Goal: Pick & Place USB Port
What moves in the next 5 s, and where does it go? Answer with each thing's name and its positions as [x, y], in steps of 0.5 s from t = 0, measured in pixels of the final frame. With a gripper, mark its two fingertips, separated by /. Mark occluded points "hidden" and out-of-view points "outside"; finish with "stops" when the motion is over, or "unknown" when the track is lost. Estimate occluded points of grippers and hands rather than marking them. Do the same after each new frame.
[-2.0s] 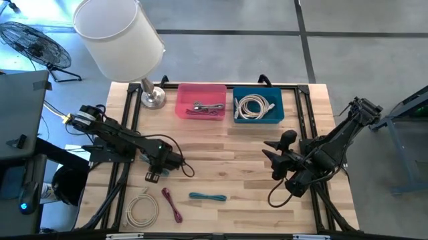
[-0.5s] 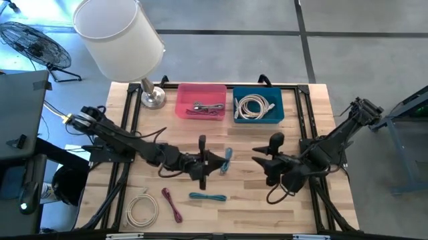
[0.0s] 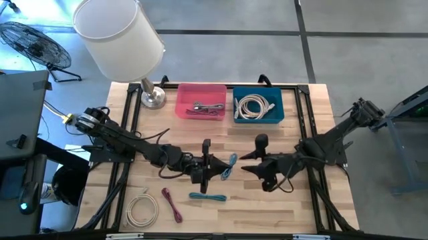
teal bundled cable: [229, 167] [229, 167] [229, 167] [229, 167] [232, 159] [263, 114] [255, 99] [227, 104] [230, 124] [233, 144] [234, 147]
robot's left gripper: [231, 169]/[231, 171] [231, 170]/[231, 171] [231, 170]/[231, 172] [231, 170]/[231, 173] [228, 167]/[228, 175] [205, 158]/[206, 166] [205, 160]/[206, 168] [206, 159]/[206, 167] [202, 147]/[203, 154] [215, 131]/[215, 139] [231, 146]/[229, 154]
robot's right gripper: [242, 168]/[240, 159] [235, 168]/[233, 160] [228, 170]/[226, 163] [228, 166]/[228, 165] [230, 159]/[230, 158] [261, 108]/[261, 107] [257, 101]/[257, 100] [232, 105]/[232, 105] [235, 111]/[235, 111] [234, 141]/[234, 140] [235, 145]/[235, 144]

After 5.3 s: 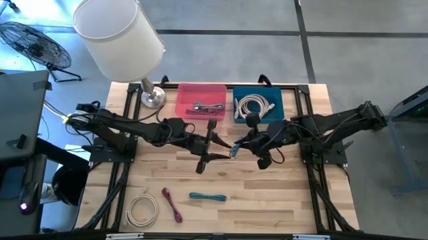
teal bundled cable: [235, 149] [234, 147] [234, 148] [233, 149] [229, 146] [220, 132] [210, 117] [204, 109] stops
robot's left gripper: [233, 149]/[231, 158] [234, 144]/[233, 152] [235, 137]/[234, 146] [235, 144]/[233, 153] [237, 141]/[236, 149] [235, 136]/[235, 138] [208, 99]/[208, 100] [205, 99]/[206, 104] [202, 105]/[202, 114] [192, 147]/[190, 156] [201, 172]/[198, 182]
robot's right gripper: [235, 145]/[235, 144] [235, 145]/[235, 144] [235, 145]/[235, 145] [235, 145]/[235, 144] [232, 146]/[232, 146] [233, 142]/[232, 136] [236, 136]/[236, 127] [237, 136]/[236, 127] [238, 142]/[237, 133] [241, 156]/[238, 147] [245, 164]/[240, 155]

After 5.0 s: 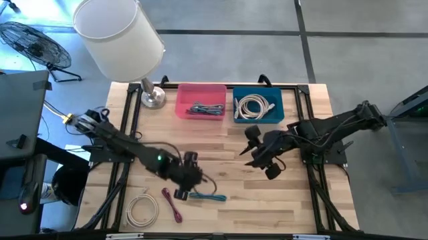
teal bundled cable: [207, 197] [207, 197] [207, 197] [207, 197] [209, 195] [208, 159] [206, 100] [198, 93] [195, 97] stops
robot's left gripper: [201, 172]/[198, 182] [206, 187]/[202, 197] [206, 188]/[203, 198] [205, 190]/[202, 200] [204, 190]/[202, 198] [200, 166]/[200, 167] [197, 96]/[197, 97] [196, 94]/[196, 95] [196, 101]/[196, 105] [185, 98]/[186, 105] [189, 137]/[189, 145]
robot's right gripper: [245, 164]/[240, 155] [250, 174]/[245, 165] [251, 175]/[247, 166] [251, 175]/[246, 166] [251, 175]/[246, 166] [251, 175]/[247, 167] [253, 172]/[250, 163] [255, 164]/[253, 155] [253, 157]/[252, 149] [253, 159]/[252, 150] [256, 163]/[253, 154]

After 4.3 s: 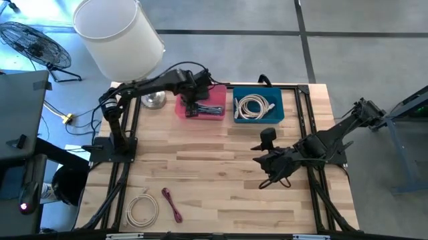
white coiled cable: [142, 210] [142, 210] [142, 210] [142, 210] [142, 210] [142, 210] [142, 210] [142, 210] [146, 206] [155, 191] [171, 180]
robot's left gripper: [194, 97]/[195, 106] [192, 117]/[192, 124] [171, 165]/[173, 172] [161, 184]/[166, 190] [155, 197]/[161, 202] [144, 214]/[150, 219] [149, 217]/[155, 222] [151, 214]/[157, 219] [153, 212]/[156, 216] [165, 207]/[165, 207] [191, 197]/[191, 198]
robot's right gripper: [253, 158]/[252, 150] [255, 161]/[253, 152] [256, 164]/[254, 156] [257, 167]/[254, 158] [261, 174]/[258, 166] [263, 177]/[259, 168] [263, 177]/[259, 169] [264, 180]/[260, 171] [264, 180]/[260, 172] [264, 182]/[260, 173] [264, 185]/[260, 176]

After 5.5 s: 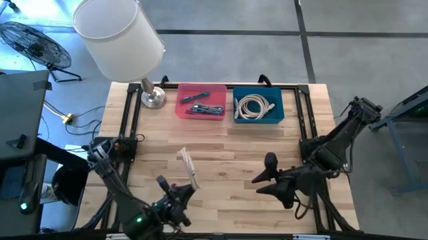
white coiled cable: [189, 169] [201, 175] [243, 187] [257, 191] [260, 192] [262, 193] [263, 193] [263, 192] [264, 190] [265, 181] [269, 130]
robot's left gripper: [197, 184]/[197, 185] [205, 188]/[206, 189] [237, 202]/[237, 203] [249, 206]/[249, 207] [253, 203]/[253, 204] [254, 202]/[253, 204] [257, 203]/[254, 208] [257, 202]/[254, 208] [260, 193]/[257, 200] [255, 204]/[252, 211] [224, 125]/[227, 130]
robot's right gripper: [257, 191]/[253, 183] [252, 188]/[248, 180] [254, 189]/[250, 181] [268, 173]/[271, 164] [268, 177]/[270, 168] [268, 177]/[269, 175] [267, 173]/[267, 172] [267, 172]/[268, 170] [269, 170]/[269, 169] [271, 170]/[272, 169] [284, 111]/[284, 110]

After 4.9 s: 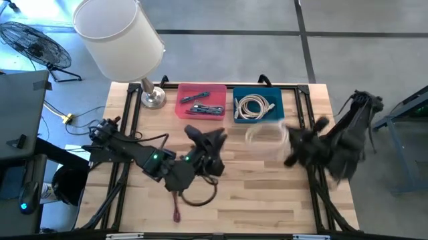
white coiled cable: [267, 139] [278, 93] [253, 99] [251, 102] [252, 104] [253, 103] stops
robot's left gripper: [225, 128]/[228, 133] [230, 123]/[230, 128] [226, 121]/[225, 127] [199, 122]/[199, 127] [195, 128]/[194, 133] [196, 130]/[195, 135] [180, 155]/[179, 160] [179, 158]/[178, 164] [170, 182]/[173, 187] [180, 210]/[184, 214] [177, 205]/[181, 208]
robot's right gripper: [281, 126]/[281, 125] [289, 88]/[290, 87] [266, 92]/[267, 91] [264, 97]/[265, 96] [267, 102]/[268, 102] [266, 106]/[269, 99] [270, 108]/[273, 102] [285, 116]/[287, 107] [306, 126]/[306, 116] [311, 141]/[307, 131] [314, 147]/[309, 136]

